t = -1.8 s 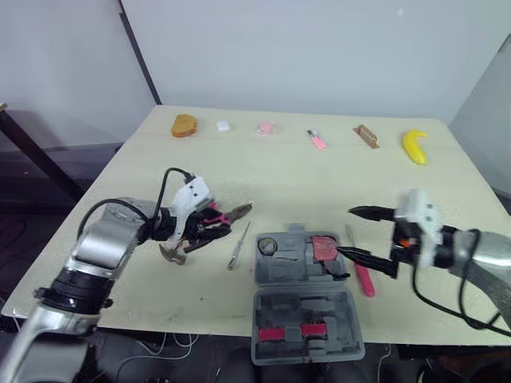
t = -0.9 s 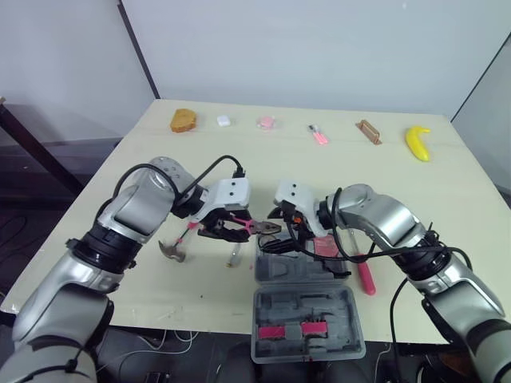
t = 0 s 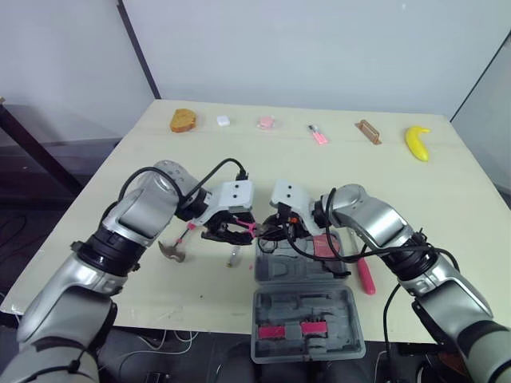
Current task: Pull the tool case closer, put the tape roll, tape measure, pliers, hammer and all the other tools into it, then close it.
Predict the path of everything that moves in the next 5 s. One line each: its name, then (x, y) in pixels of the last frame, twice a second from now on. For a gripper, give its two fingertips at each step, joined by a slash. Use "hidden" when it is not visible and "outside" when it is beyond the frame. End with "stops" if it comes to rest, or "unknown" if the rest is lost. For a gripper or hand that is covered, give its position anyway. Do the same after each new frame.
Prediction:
pink and black pliers: (244, 228) (296, 238) (308, 251) (303, 261) (286, 264) (283, 264) (281, 264) (281, 269) stops
left gripper: (254, 221)/(253, 241) (257, 218)/(263, 251) (222, 237)/(226, 271) (201, 248)/(203, 283) (203, 250)/(205, 285) (209, 249)/(213, 284) (220, 244)/(224, 279) (230, 238)/(236, 274) (231, 234)/(240, 266) (223, 234)/(232, 264) (204, 254)/(214, 283)
right gripper: (261, 225)/(259, 234) (316, 235)/(315, 246) (327, 246)/(326, 257) (321, 255)/(321, 265) (303, 258)/(303, 267) (298, 256)/(298, 263) (288, 252)/(288, 257) (286, 258)/(286, 262) (288, 260)/(288, 264) (303, 248)/(303, 252) (360, 248)/(354, 262)

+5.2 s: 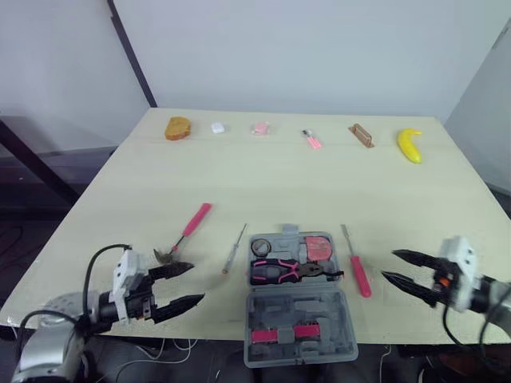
pink and black pliers: (282, 271) (280, 271) (283, 270) (283, 269) (282, 268) (280, 267) (284, 262) (286, 252) (287, 242) (288, 232) (287, 239)
grey tool case: (299, 298) (297, 297) (299, 297) (299, 296) (297, 295) (295, 294) (299, 288) (299, 277) (300, 265) (300, 254) (299, 261)
left gripper: (195, 266)/(205, 294) (157, 270)/(175, 287) (205, 277)/(211, 285) (231, 281)/(232, 285) (241, 283)/(242, 286) (252, 284)/(252, 287) (256, 278)/(256, 281) (258, 266)/(258, 269) (261, 255)/(261, 257) (263, 243)/(263, 246) (262, 252)/(262, 255)
right gripper: (392, 252)/(382, 273) (463, 283)/(441, 306) (377, 272)/(369, 282) (339, 268)/(338, 273) (334, 269)/(333, 274) (328, 270)/(328, 274) (330, 267)/(330, 272) (330, 257)/(330, 262) (330, 247)/(330, 251) (331, 237)/(331, 241) (334, 247)/(334, 251)

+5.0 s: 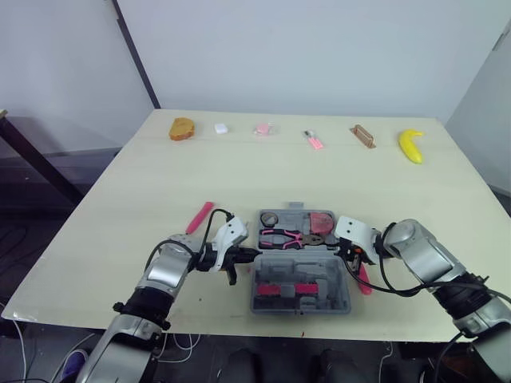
clear tester screwdriver: (236, 247) (236, 247) (236, 247) (237, 247) (236, 247) (236, 247) (236, 247) (238, 246) (239, 244) (252, 245) (268, 246)
left gripper: (262, 252)/(262, 255) (263, 252)/(263, 255) (266, 255)/(266, 258) (255, 246)/(256, 249) (217, 245)/(226, 252) (157, 269)/(180, 282) (186, 248)/(208, 263) (219, 246)/(240, 251) (234, 244)/(243, 247) (249, 246)/(253, 249) (265, 247)/(267, 251)
right gripper: (334, 247)/(334, 251) (335, 247)/(335, 252) (339, 252)/(339, 257) (336, 237)/(336, 241) (363, 238)/(359, 246) (433, 267)/(416, 292) (418, 251)/(403, 283) (382, 214)/(371, 256) (373, 214)/(367, 261) (374, 218)/(368, 263) (376, 220)/(369, 263)

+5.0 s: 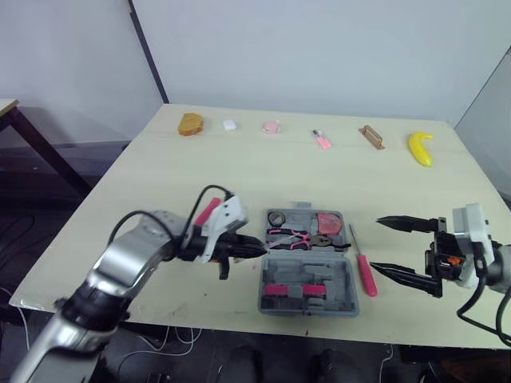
clear tester screwdriver: (268, 246) (282, 253) (293, 260) (293, 261) (293, 260) (294, 255) stops
left gripper: (265, 247)/(267, 251) (279, 254)/(280, 258) (290, 259)/(292, 263) (291, 259)/(292, 264) (292, 260)/(293, 266) (290, 260)/(292, 268) (283, 250)/(284, 255) (279, 241)/(280, 245) (275, 241)/(275, 244) (276, 246)/(276, 250) (282, 251)/(282, 254)
right gripper: (376, 220)/(369, 263) (396, 232)/(388, 277) (413, 241)/(404, 287) (417, 240)/(407, 285) (418, 240)/(408, 284) (417, 241)/(407, 285) (412, 239)/(402, 282) (409, 236)/(398, 279) stops

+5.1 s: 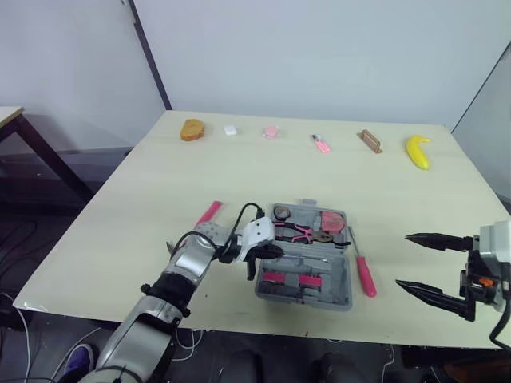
pink-handled hammer: (196, 231) (196, 233) (193, 233) (194, 232) (193, 232) (195, 234) (202, 237) (209, 240) (214, 246) (218, 248) (219, 246)
left gripper: (283, 251)/(283, 255) (277, 243)/(277, 247) (258, 222)/(259, 225) (201, 247)/(217, 254) (168, 247)/(194, 255) (174, 227)/(198, 233) (190, 233)/(206, 237) (205, 238)/(213, 240) (211, 243)/(228, 246) (215, 243)/(232, 251) (221, 235)/(214, 255)
right gripper: (405, 237)/(395, 281) (392, 234)/(380, 273) (369, 221)/(347, 248) (407, 255)/(384, 276) (427, 267)/(405, 292) (391, 239)/(374, 272) (381, 235)/(366, 271) (372, 232)/(358, 270) (368, 232)/(355, 271) (365, 232)/(352, 271) (362, 231)/(349, 269)

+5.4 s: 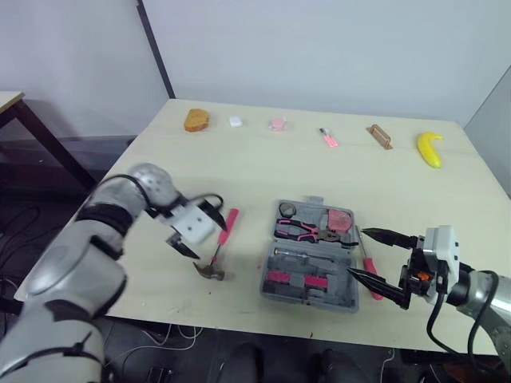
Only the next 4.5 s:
pink-handled hammer: (220, 245) (206, 240) (189, 243) (195, 249) (200, 251) (206, 250) (228, 245) (251, 239) (273, 244) (291, 250)
left gripper: (225, 229)/(200, 259) (215, 242)/(205, 251) (204, 241)/(202, 246) (211, 230)/(216, 234) (215, 232)/(225, 236) (211, 228)/(233, 233) (244, 227)/(257, 232) (277, 225)/(280, 231) (301, 238)/(302, 243) (319, 251)/(319, 256)
right gripper: (360, 231)/(347, 268) (365, 231)/(351, 270) (361, 233)/(350, 276) (349, 233)/(343, 281) (349, 235)/(343, 283) (353, 237)/(346, 284) (357, 239)/(350, 286) (361, 241)/(354, 287) (371, 247)/(362, 292) (381, 253)/(370, 298)

